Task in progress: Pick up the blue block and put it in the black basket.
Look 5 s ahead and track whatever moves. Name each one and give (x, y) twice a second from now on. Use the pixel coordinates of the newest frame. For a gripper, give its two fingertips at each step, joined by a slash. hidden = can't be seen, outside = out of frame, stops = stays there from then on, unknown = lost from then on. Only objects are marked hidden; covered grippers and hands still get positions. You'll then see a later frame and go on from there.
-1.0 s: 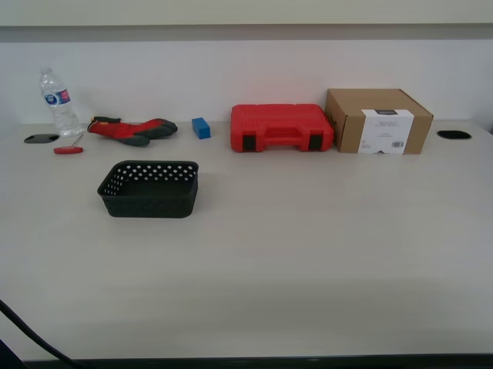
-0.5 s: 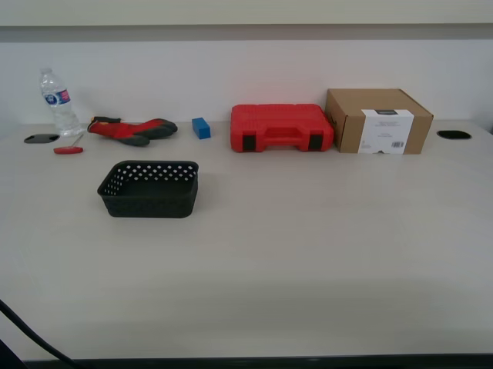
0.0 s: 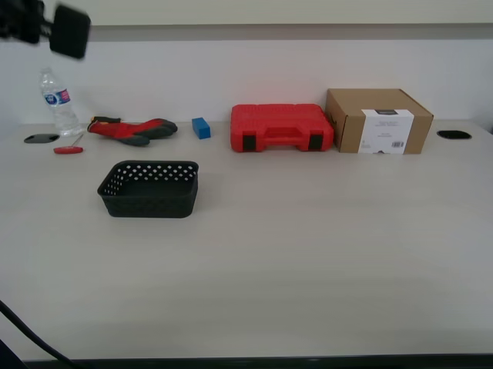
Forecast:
blue block: hidden hidden hidden hidden hidden hidden hidden hidden hidden (110, 112) (146, 155)
robot's left gripper: (39, 29)/(39, 29) outside outside outside outside outside outside outside outside (132, 120)/(143, 124) (147, 166)/(154, 174)

